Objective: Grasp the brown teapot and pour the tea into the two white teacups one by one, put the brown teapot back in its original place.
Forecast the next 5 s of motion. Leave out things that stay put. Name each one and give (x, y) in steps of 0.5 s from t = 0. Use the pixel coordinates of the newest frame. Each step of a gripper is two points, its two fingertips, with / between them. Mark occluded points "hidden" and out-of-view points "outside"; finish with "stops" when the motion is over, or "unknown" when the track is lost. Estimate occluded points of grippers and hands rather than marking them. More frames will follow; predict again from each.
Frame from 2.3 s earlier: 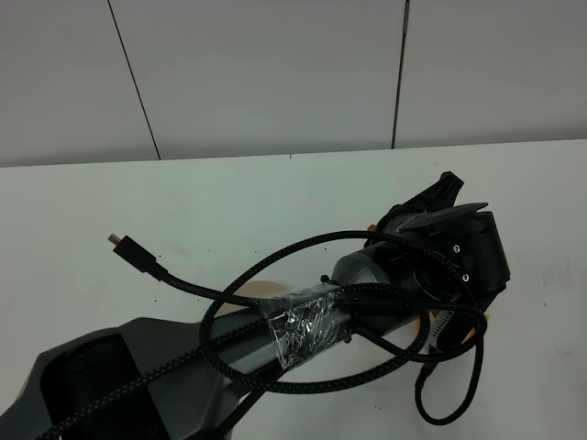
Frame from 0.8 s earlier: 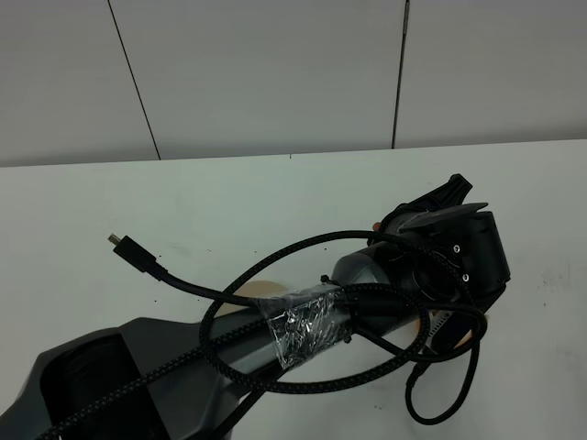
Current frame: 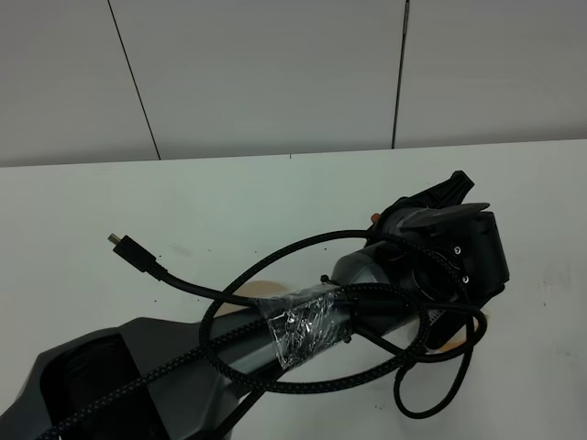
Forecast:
black robot gripper: (382, 233)/(389, 228) (384, 230)/(392, 226) (386, 229)/(393, 225) (390, 227)/(397, 224) (393, 226)/(401, 223) (394, 225)/(402, 222) (395, 225)/(403, 221) (396, 224)/(403, 221) (397, 224)/(404, 221) (399, 225)/(407, 222) (402, 225)/(409, 223)

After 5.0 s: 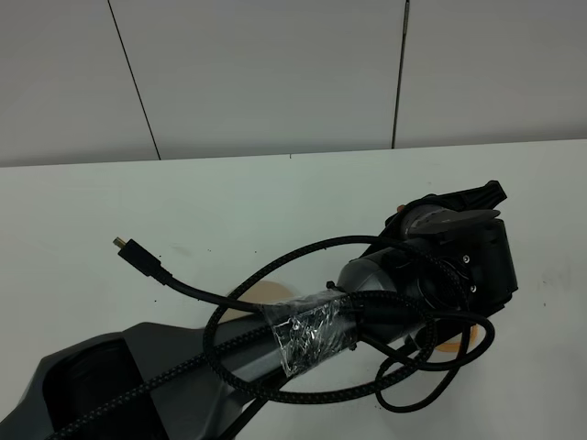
brown teapot: (425, 263) (425, 263) (425, 263) (425, 264) (425, 266) (424, 266) (431, 258) (424, 268) (411, 276) (389, 280) (385, 279)
black robot gripper: (402, 225)/(409, 223) (402, 225)/(409, 223) (401, 225)/(408, 223) (400, 227)/(408, 225) (400, 230)/(407, 227) (395, 233)/(403, 229) (396, 228)/(403, 225) (385, 251)/(389, 254) (368, 270)/(371, 277) (345, 275)/(348, 284) (341, 274)/(344, 282)

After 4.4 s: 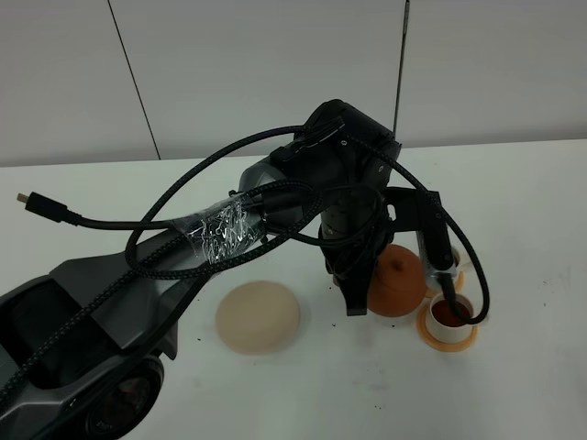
brown teapot: (391, 280) (386, 280) (385, 277) (364, 241) (304, 262) (258, 289) (254, 308) (253, 304) (251, 304) stops
black robot gripper: (347, 276)/(349, 284) (342, 274)/(345, 283) (340, 274)/(344, 282) (323, 254)/(331, 261) (272, 286)/(283, 291) (231, 320)/(244, 323) (225, 342)/(238, 344) (224, 338)/(237, 341) (221, 338)/(234, 341) (221, 340)/(234, 343) (215, 339)/(238, 345)

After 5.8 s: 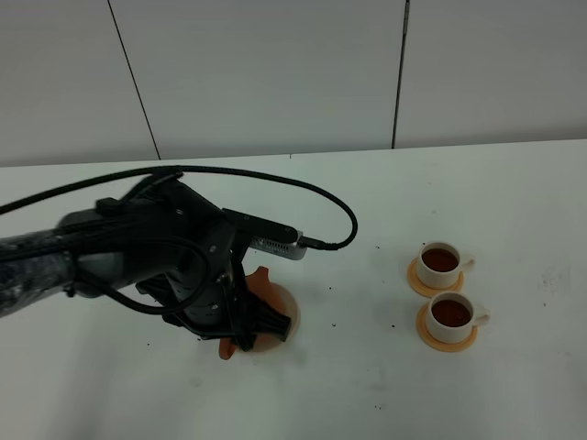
black robot gripper: (203, 338)/(246, 349) (85, 339)/(137, 353) outside outside outside outside outside outside outside outside outside

